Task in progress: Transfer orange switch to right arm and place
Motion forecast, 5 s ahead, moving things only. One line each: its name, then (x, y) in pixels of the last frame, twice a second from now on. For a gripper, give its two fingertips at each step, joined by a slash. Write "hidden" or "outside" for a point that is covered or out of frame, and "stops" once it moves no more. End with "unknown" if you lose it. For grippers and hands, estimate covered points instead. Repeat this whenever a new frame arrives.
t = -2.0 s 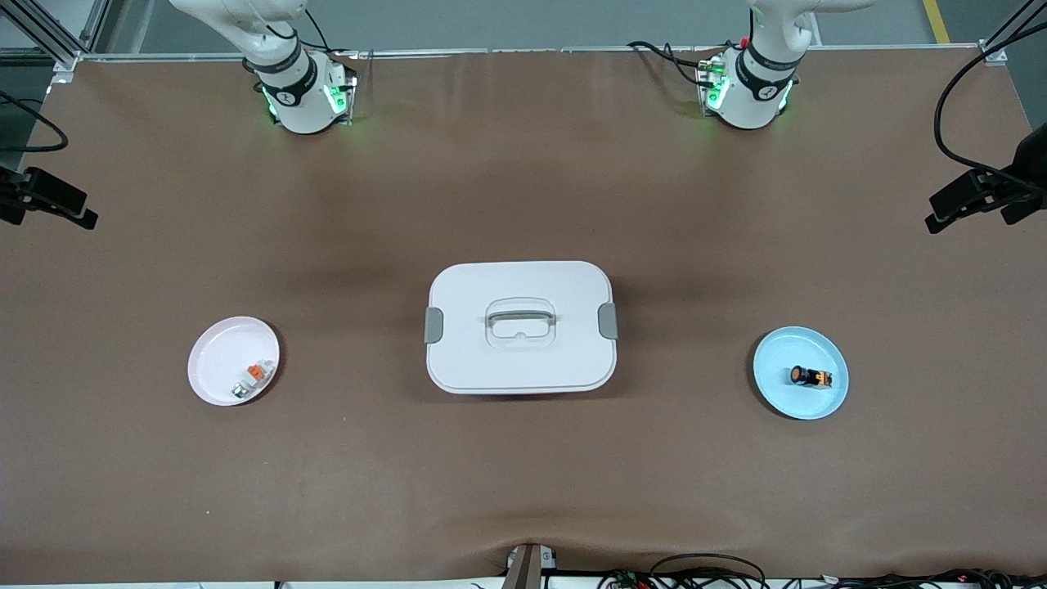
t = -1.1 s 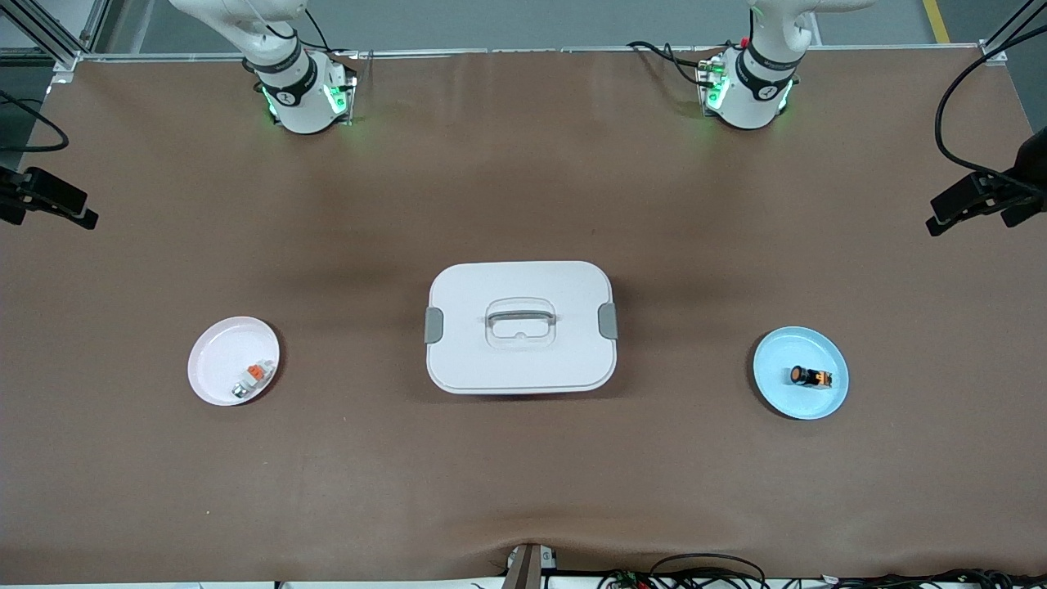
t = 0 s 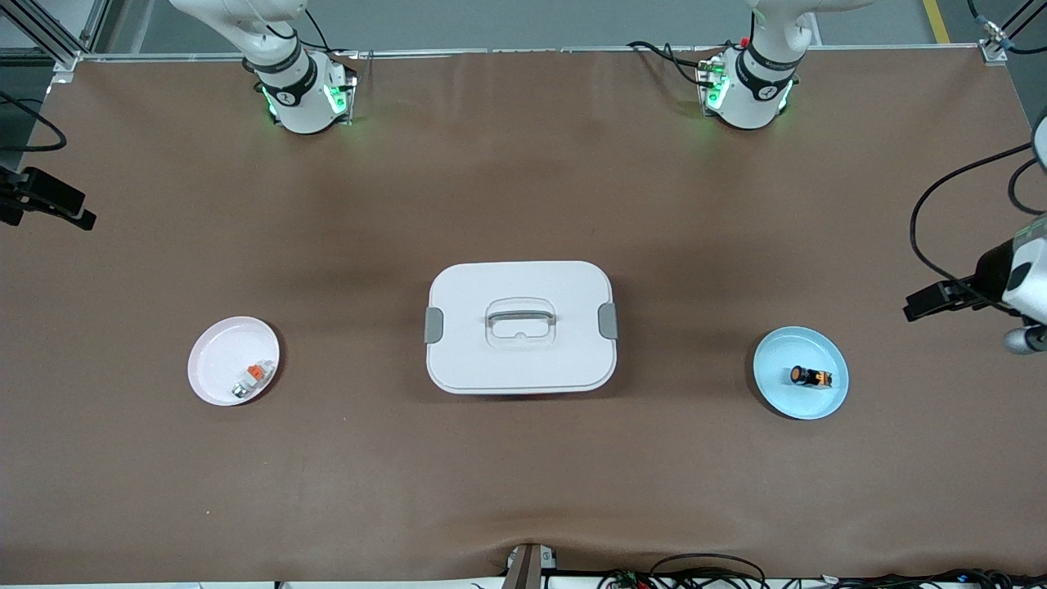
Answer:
robot's left gripper: (912, 314)/(971, 304) (873, 336)/(930, 339) (837, 362)/(889, 367) (821, 367)/(868, 371) (814, 372)/(858, 375) (804, 377)/(847, 379) (798, 381)/(840, 383) (793, 379)/(835, 381) (791, 376)/(833, 380) stops

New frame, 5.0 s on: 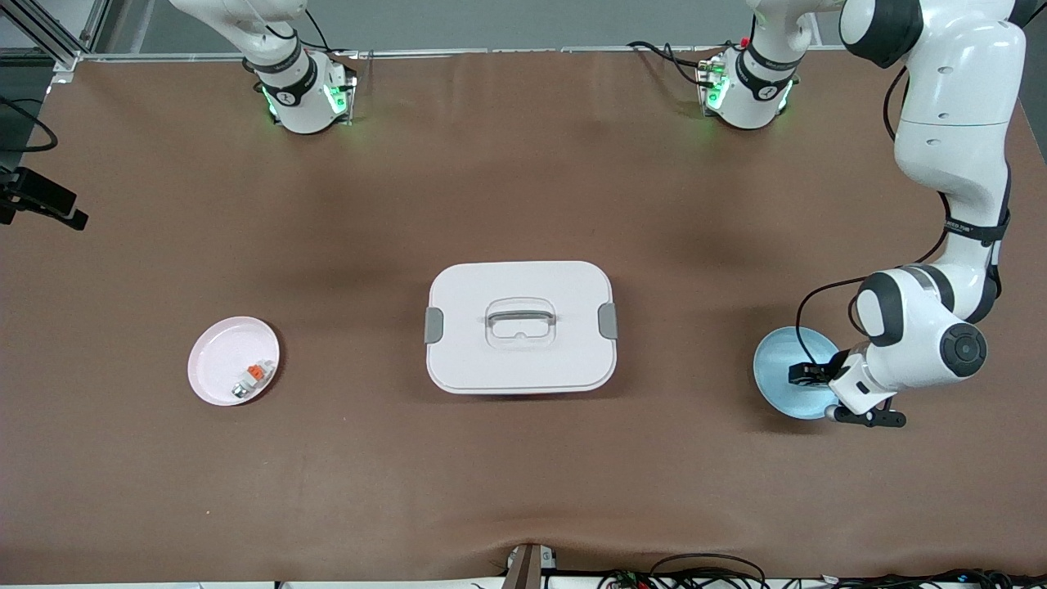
orange and black switch: (811, 376) (813, 378) (822, 375) (831, 371) (762, 338) (689, 301) (628, 282) (569, 280) (501, 278) (457, 269) (436, 257)
robot's left gripper: (794, 379)/(826, 381) (799, 383)/(831, 386) (814, 385)/(846, 382) (820, 379)/(847, 360) (759, 346)/(782, 319) (672, 316)/(690, 282) (620, 306)/(628, 264) (563, 302)/(565, 258) (498, 308)/(499, 264) (443, 290)/(444, 248) (429, 280)/(432, 239)
robot's right gripper: (15, 218)/(82, 223) (12, 218)/(79, 223) (11, 218)/(79, 224) (8, 218)/(75, 224) (4, 215)/(69, 226) (34, 217)/(97, 228) (121, 237)/(156, 249) (220, 256)/(246, 261) (324, 261)/(353, 261) (356, 261)/(387, 258) (389, 259)/(425, 247)

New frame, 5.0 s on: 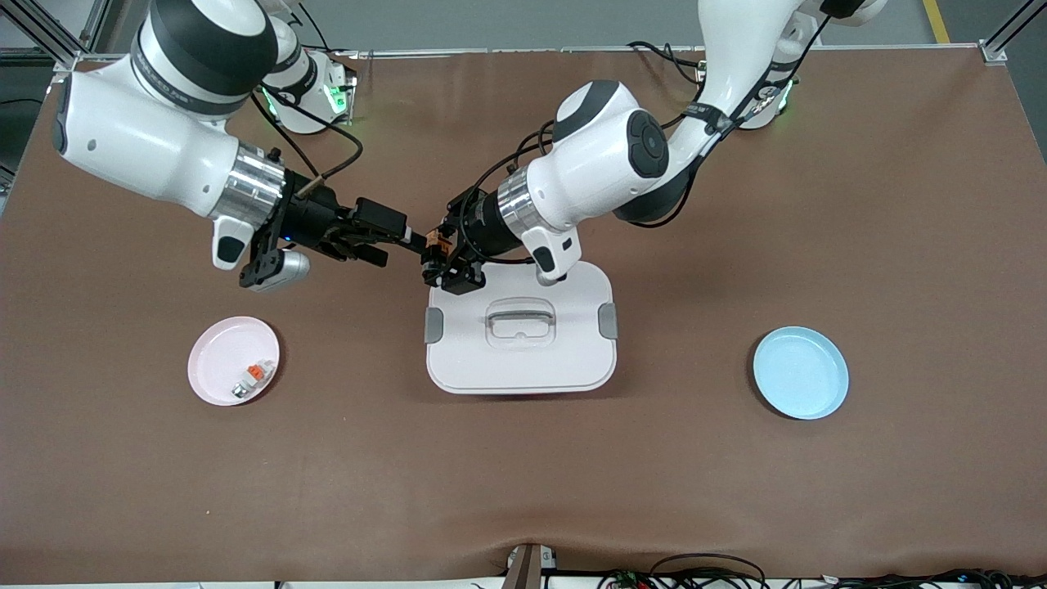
orange and black switch: (435, 257) (435, 257) (435, 257) (435, 259) (435, 260) (435, 260) (434, 263) (432, 270) (336, 276) (232, 291) (212, 301)
robot's left gripper: (429, 281)/(432, 239) (429, 281)/(432, 240) (429, 281)/(432, 240) (430, 282)/(433, 241) (429, 283)/(432, 242) (429, 283)/(432, 242) (430, 288)/(433, 237) (430, 289)/(433, 234) (458, 302)/(461, 247) (568, 315)/(577, 266) (707, 328)/(729, 287)
robot's right gripper: (389, 260)/(425, 247) (388, 274)/(427, 259) (412, 269)/(452, 253) (413, 268)/(452, 253) (432, 263)/(450, 257) (433, 263)/(450, 257) (433, 263)/(451, 257) (427, 266)/(446, 256) (327, 283)/(342, 263) (217, 303)/(227, 280) (182, 320)/(189, 298)

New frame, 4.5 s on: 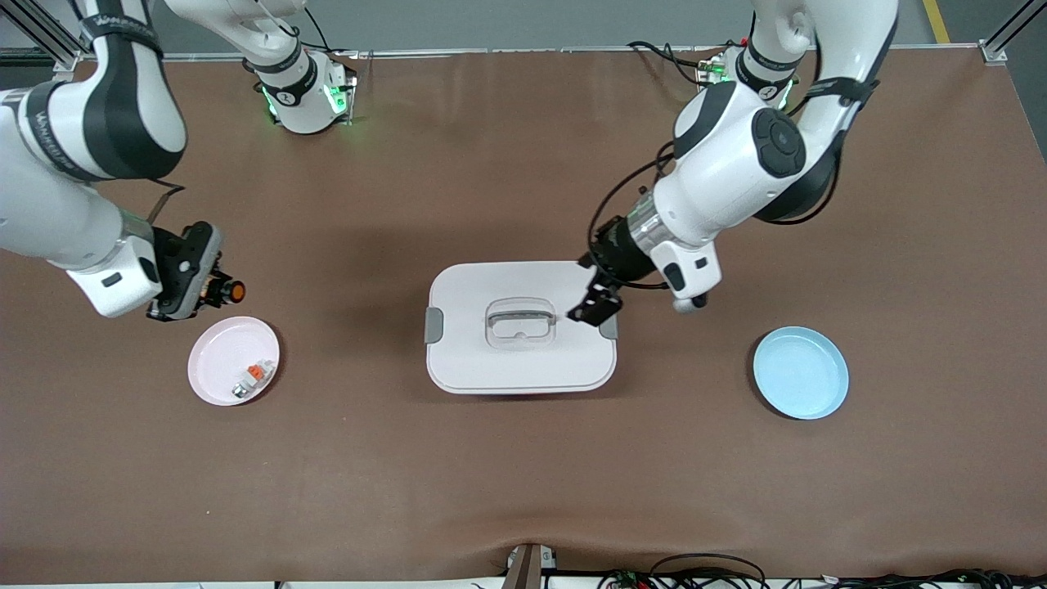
orange and black switch: (227, 291) (211, 301) (195, 311) (201, 329) (214, 345) (223, 350) stops
robot's left gripper: (574, 317)/(583, 268) (713, 328)/(735, 288) (833, 336)/(878, 314) (935, 318)/(993, 308) (966, 290)/(1031, 280) (971, 273)/(1037, 263) (972, 273)/(1037, 264) (965, 277)/(1032, 269) (957, 297)/(1025, 290) (950, 292)/(1018, 285) (935, 245)/(1005, 244)
robot's right gripper: (214, 304)/(223, 281) (182, 319)/(189, 298) (184, 323)/(191, 302) (190, 341)/(198, 321) (202, 356)/(211, 337) (211, 361)/(221, 344) (219, 361)/(227, 344) (213, 364)/(226, 340) (205, 366)/(226, 327) (168, 347)/(202, 310) (104, 319)/(148, 288)

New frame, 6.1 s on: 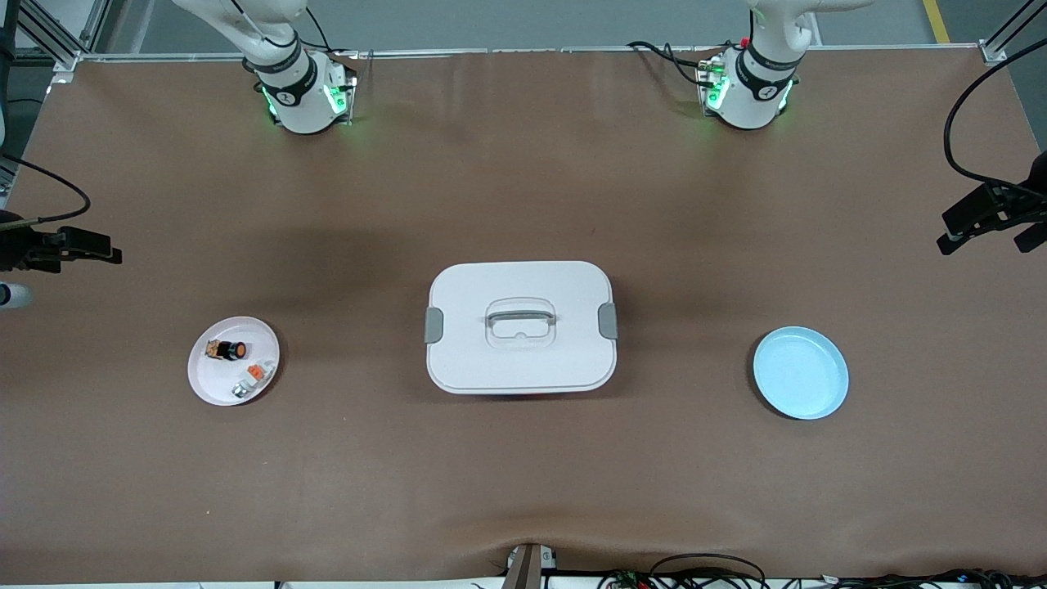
robot's left gripper: (943, 249)/(1016, 247) (954, 246)/(1027, 243) (957, 239)/(1031, 236) (941, 225)/(1013, 223) (934, 224)/(1005, 222) stops
robot's right gripper: (61, 266)/(117, 257) (16, 255)/(79, 250) outside/(49, 249) outside/(64, 231) (5, 229)/(73, 225) outside/(68, 216) (2, 215)/(71, 216) (16, 211)/(83, 211) (24, 209)/(91, 206) (22, 208)/(90, 205) outside/(69, 208)

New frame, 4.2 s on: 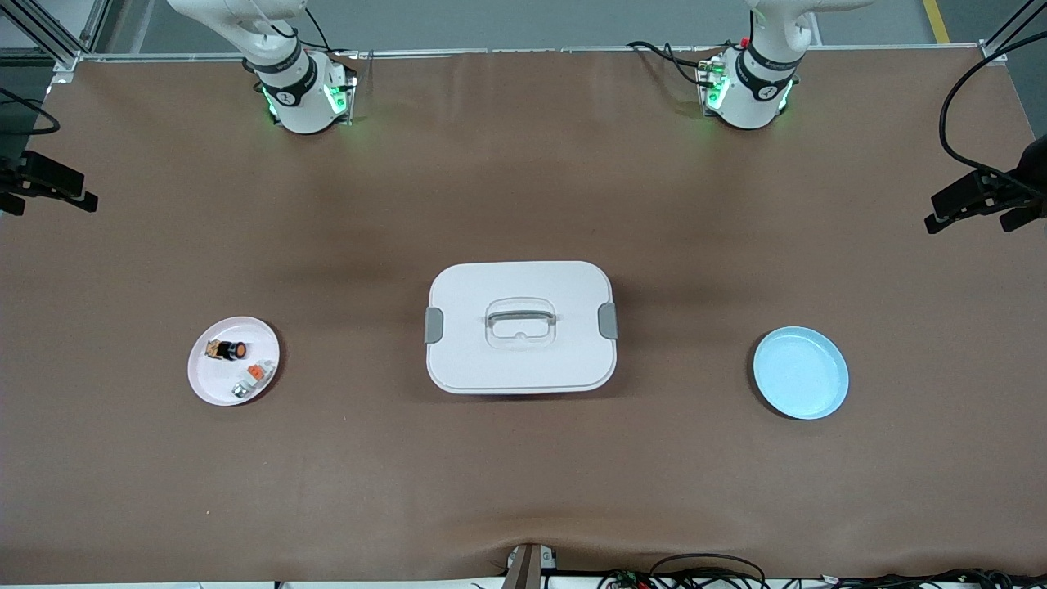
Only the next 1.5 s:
robot's right gripper: (26, 208)/(93, 205) (12, 209)/(82, 208) outside/(67, 209) outside/(64, 212)

